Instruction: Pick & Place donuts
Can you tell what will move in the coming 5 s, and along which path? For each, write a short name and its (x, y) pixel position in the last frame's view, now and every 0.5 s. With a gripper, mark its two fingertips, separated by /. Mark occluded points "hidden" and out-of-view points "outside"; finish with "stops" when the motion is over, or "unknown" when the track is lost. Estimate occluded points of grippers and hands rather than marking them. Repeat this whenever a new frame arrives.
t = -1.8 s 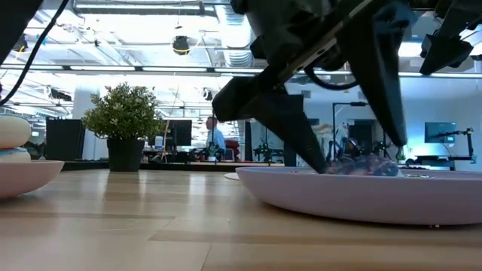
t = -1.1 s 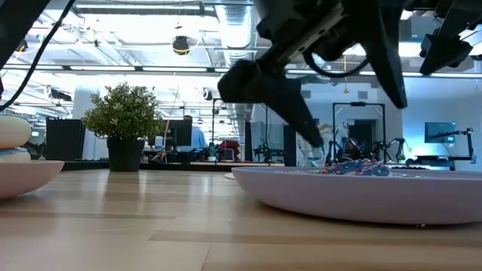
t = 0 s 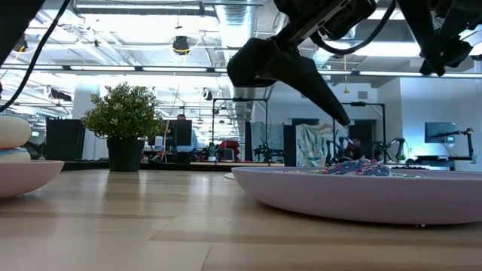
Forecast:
robot's left gripper: (355, 120)/(445, 69) (409, 137)/outside (399, 142)/outside (393, 145)/(480, 95) (405, 138)/outside (393, 143)/(477, 94) (392, 143)/(478, 94) (383, 148)/(464, 102) (373, 150)/(444, 113) (366, 39)/(382, 27) (351, 30)/(351, 30)
robot's right gripper: (442, 43)/(424, 74) (442, 43)/(424, 74) (442, 43)/(425, 74) (443, 42)/(425, 74) (443, 42)/(425, 74) (452, 40)/(431, 74) (452, 39)/(432, 74) (452, 39)/(432, 74) (452, 40)/(432, 74) (449, 39)/(434, 74) (454, 50)/(434, 81)

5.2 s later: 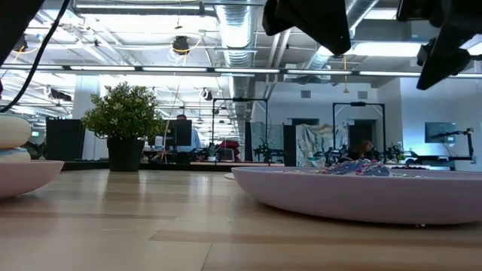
blue frosted donut: hidden hidden hidden hidden hidden hidden hidden (479, 39) (302, 8) hidden (21, 79)
robot's left gripper: (349, 48)/(349, 48) (342, 88)/(342, 88) (242, 66)/(242, 66) (196, 22)/(196, 22) (193, 27)/(193, 27) (191, 27)/(191, 27) (187, 29)/(187, 29) (162, 30)/(162, 30) (125, 24)/(125, 24) (125, 43)/(125, 43) (110, 54)/(110, 54)
robot's right gripper: (437, 60)/(422, 88) outside outside outside outside outside outside outside (305, 7)/(314, 30) outside (59, 64)/(90, 89)

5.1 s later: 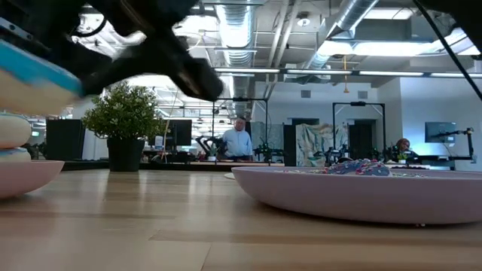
blue frosted donut: (21, 79) (163, 126) (154, 172) (153, 181) (153, 181) (153, 181) (153, 181) (153, 181) (153, 181) (153, 181) (148, 181)
robot's left gripper: (109, 58)/(109, 58) (109, 57)/(109, 57) (111, 58)/(111, 58) (120, 64)/(111, 52) (142, 40)/(136, 26) (180, 57)/(168, 50) (202, 108)/(181, 105) (199, 136)/(173, 133) (187, 170)/(160, 170) (191, 179)/(166, 181) (181, 178)/(166, 179)
robot's right gripper: (39, 73)/(74, 99) (188, 121)/(208, 130) (159, 121)/(189, 135) (167, 35)/(197, 67) outside (450, 1)/(441, 27) outside outside outside outside outside

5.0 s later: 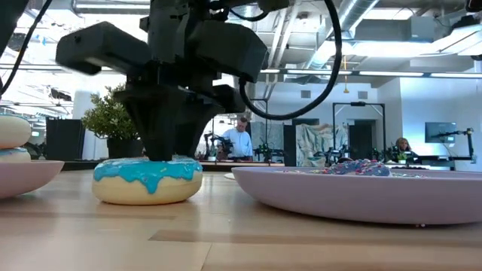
blue frosted donut: (148, 181) (152, 128) (99, 90) (37, 80) (3, 84) (1, 99) (0, 118) (0, 120) (0, 120) (0, 122) (0, 129)
robot's left gripper: (181, 178)/(166, 179) (189, 122)/(174, 119) (154, 108)/(135, 101) (60, 96)/(28, 84) outside outside outside outside outside outside outside

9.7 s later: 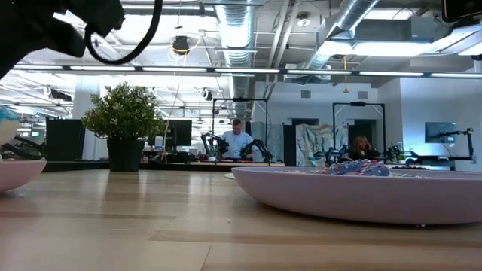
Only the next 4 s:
robot's left gripper: outside (58, 42)/(46, 31) (285, 2)/outside (324, 46)/(324, 46) (235, 46)/(235, 46) (165, 37)/(165, 37) (137, 35)/(137, 35) (126, 40)/(126, 40) (119, 59)/(119, 59)
robot's right gripper: outside outside (465, 99)/(463, 108) (421, 106)/(421, 106) (384, 112)/(384, 112) (335, 102)/(335, 102) (326, 100)/(326, 101) (324, 102)/(324, 102) (321, 102)/(321, 102)

